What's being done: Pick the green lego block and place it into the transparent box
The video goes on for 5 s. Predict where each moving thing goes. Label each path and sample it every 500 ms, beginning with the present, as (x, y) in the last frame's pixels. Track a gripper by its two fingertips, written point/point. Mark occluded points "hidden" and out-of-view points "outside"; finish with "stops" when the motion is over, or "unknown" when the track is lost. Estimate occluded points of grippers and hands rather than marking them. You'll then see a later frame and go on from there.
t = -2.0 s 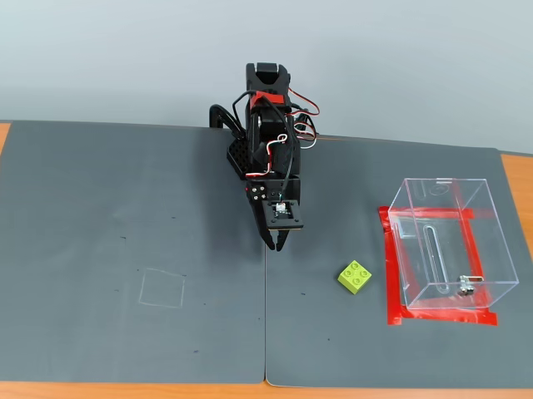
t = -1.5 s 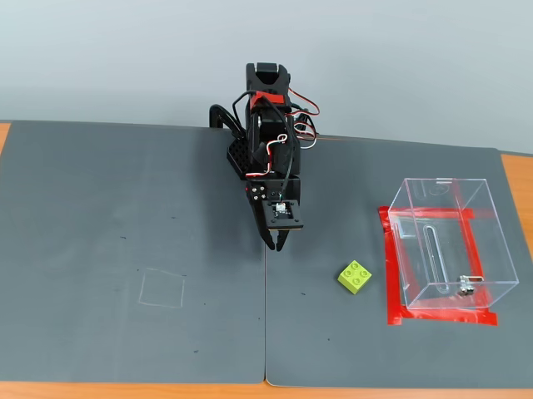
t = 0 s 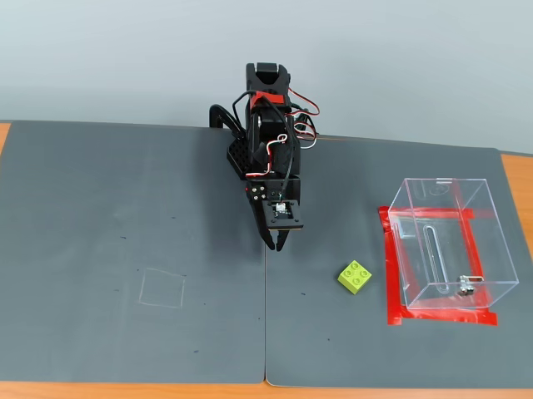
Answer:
black robot gripper: (272, 249)/(278, 250) (272, 249)/(277, 250) (273, 249)/(279, 250) (288, 242)/(294, 243) (309, 239)/(315, 239) (319, 242)/(332, 236) (314, 258)/(339, 241) (322, 272)/(352, 251) (327, 276)/(358, 255) (331, 282)/(362, 260) (337, 286)/(367, 264)

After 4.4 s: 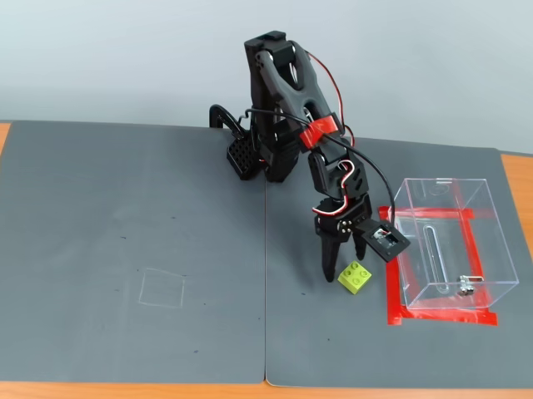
green lego block: (355, 277) (355, 277) (355, 277) (355, 277) (357, 276) (362, 270) (371, 260) (392, 244) (408, 230) (426, 221) (448, 213)
black robot gripper: (330, 281)/(361, 259) (336, 285)/(366, 263) (340, 288)/(370, 266) (337, 291)/(367, 268) (345, 288)/(369, 268) (353, 282)/(371, 266) (361, 271)/(380, 254) (381, 255)/(401, 236) (399, 243)/(417, 220) (419, 234)/(433, 211) (444, 226)/(454, 203)

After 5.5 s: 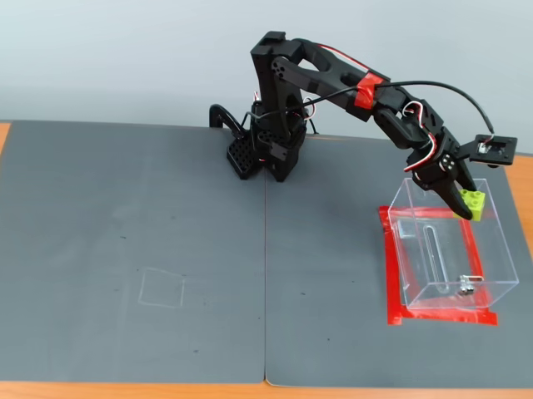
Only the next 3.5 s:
green lego block: (471, 205) (459, 250) (455, 275) (456, 279) stops
black robot gripper: (470, 219)/(476, 195) (464, 227)/(474, 199) (427, 229)/(445, 204) (369, 233)/(384, 222) (323, 241)/(330, 241) (292, 249)/(298, 250) (271, 250)/(277, 252) (273, 249)/(279, 251)

